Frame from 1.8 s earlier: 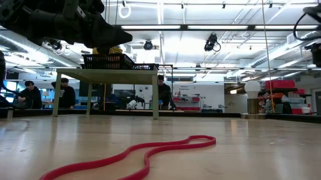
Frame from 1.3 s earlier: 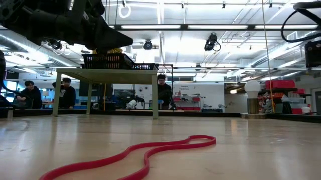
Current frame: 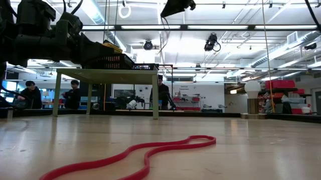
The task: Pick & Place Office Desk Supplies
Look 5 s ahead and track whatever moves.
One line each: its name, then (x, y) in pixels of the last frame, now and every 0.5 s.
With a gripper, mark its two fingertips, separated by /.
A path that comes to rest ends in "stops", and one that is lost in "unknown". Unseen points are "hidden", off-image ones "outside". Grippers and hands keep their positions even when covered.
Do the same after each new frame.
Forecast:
thin rubber band: (164, 35) (156, 52) (149, 60) hidden hidden hidden hidden hidden hidden hidden hidden
robot's left gripper: (114, 51)/(114, 51) (114, 52)/(114, 51) (114, 52)/(114, 51) (114, 51)/(114, 51) (114, 52)/(114, 52) (114, 52)/(114, 52) (114, 55)/(114, 54) (114, 55)/(114, 55) (114, 59)/(113, 59) stops
robot's right gripper: (162, 17)/(162, 17) (152, 39)/(152, 39) (144, 49)/(144, 49) (142, 56)/(147, 57) (155, 46)/(159, 44) (209, 50)/(209, 50) outside outside outside outside outside

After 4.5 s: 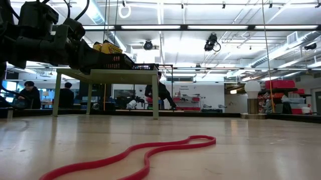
yellow and green crayon box: hidden hidden hidden hidden (227, 123) (226, 123) (224, 124) (219, 123) (214, 122) stops
robot's left gripper: (114, 59)/(114, 59) (114, 59)/(113, 59) (114, 59)/(113, 59) (114, 59)/(113, 59) (114, 59)/(113, 59) (115, 57)/(115, 56) (116, 61)/(115, 60) (116, 61)/(115, 60) (116, 60)/(116, 60) (115, 59)/(115, 59) (124, 69)/(124, 69)
robot's right gripper: outside outside outside (291, 119)/(291, 119) (163, 84)/(163, 84) (212, 106)/(200, 105) (212, 123)/(201, 128) (197, 118)/(196, 119) (194, 101)/(194, 101) (214, 108)/(216, 110) (233, 108)/(236, 115)

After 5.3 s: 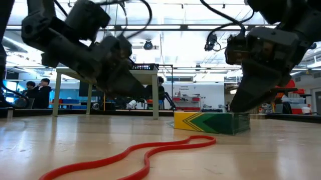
red rubber band: (135, 157) (135, 157) (135, 157) (135, 157) (131, 158) (126, 158) (122, 159) stops
yellow and green crayon box: (211, 123) (192, 123) (188, 123) (189, 123) (185, 119) (180, 113) (175, 105) (167, 92) (159, 78) (151, 67) (126, 51)
robot's left gripper: (148, 96)/(149, 94) (150, 120)/(152, 111) (158, 112)/(161, 99) (165, 122)/(171, 115) (165, 118)/(165, 118) (166, 94)/(166, 94) (166, 89)/(166, 89) (152, 52)/(153, 46) (151, 59)/(154, 46) (144, 62)/(145, 53) (123, 47)/(123, 41)
robot's right gripper: (233, 109)/(234, 114) (213, 114)/(213, 115) (211, 113)/(211, 114) (210, 113)/(210, 114) (216, 106)/(216, 109) (202, 83)/(205, 100) (185, 99)/(186, 115) (181, 95)/(179, 100) (169, 83)/(167, 86) (162, 69)/(160, 73) (161, 71)/(160, 76)

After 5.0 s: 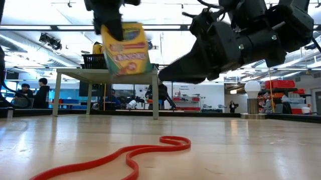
yellow and green crayon box: (126, 51) (110, 22) (115, 33) (118, 41) (116, 43) (117, 47) (117, 51) stops
yellow and green crayon box: hidden (111, 53) (110, 53) (107, 54) (103, 55) stops
robot's left gripper: (123, 47)/(123, 41) (106, 19)/(109, 16) (116, 24)/(120, 23) (113, 38)/(116, 37) (111, 40)/(114, 39) (112, 45)/(115, 44) (115, 51)/(118, 50) (114, 53)/(119, 52) (113, 51)/(120, 50) (121, 32)/(127, 29) outside
robot's right gripper: (161, 71)/(160, 76) (167, 92)/(167, 93) (168, 94)/(168, 94) stops

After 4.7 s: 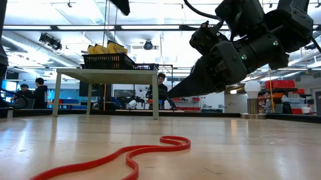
red rubber band: (122, 159) (122, 159) (122, 159) (122, 159) (122, 158) (123, 157) (178, 113) (182, 36) (165, 46) (142, 56) (141, 64)
robot's left gripper: (127, 18)/(129, 15) (137, 6)/(136, 5) (135, 32)/(134, 30) (124, 45)/(123, 44) (124, 46)/(123, 44) (124, 47)/(123, 45) (124, 48)/(123, 47) (125, 48)/(125, 47) (129, 45)/(129, 44) stops
robot's right gripper: (169, 95)/(169, 95) (169, 94)/(169, 95) (169, 94)/(169, 95) (171, 96)/(171, 97) (179, 118)/(173, 116) (164, 144)/(163, 143) (170, 73)/(170, 73) (177, 12)/(178, 12) (165, 24)/(165, 24) (144, 43)/(144, 43) (148, 51)/(150, 52)

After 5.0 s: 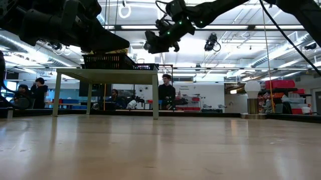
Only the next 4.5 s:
robot's left gripper: (129, 45)/(129, 44) (129, 45)/(129, 44) (129, 45)/(129, 44) (129, 45)/(129, 44) (129, 47)/(129, 46) (102, 55)/(101, 54) (80, 84)/(71, 81) (51, 108)/(36, 107) outside outside
robot's right gripper: (148, 51)/(150, 52) (146, 55)/(152, 56) (143, 57)/(143, 57) (142, 58)/(142, 58) (149, 55)/(149, 55) (174, 41)/(174, 41) (195, 38)/(195, 38) (195, 38)/(195, 38) (196, 41)/(196, 42) (196, 41)/(196, 42)

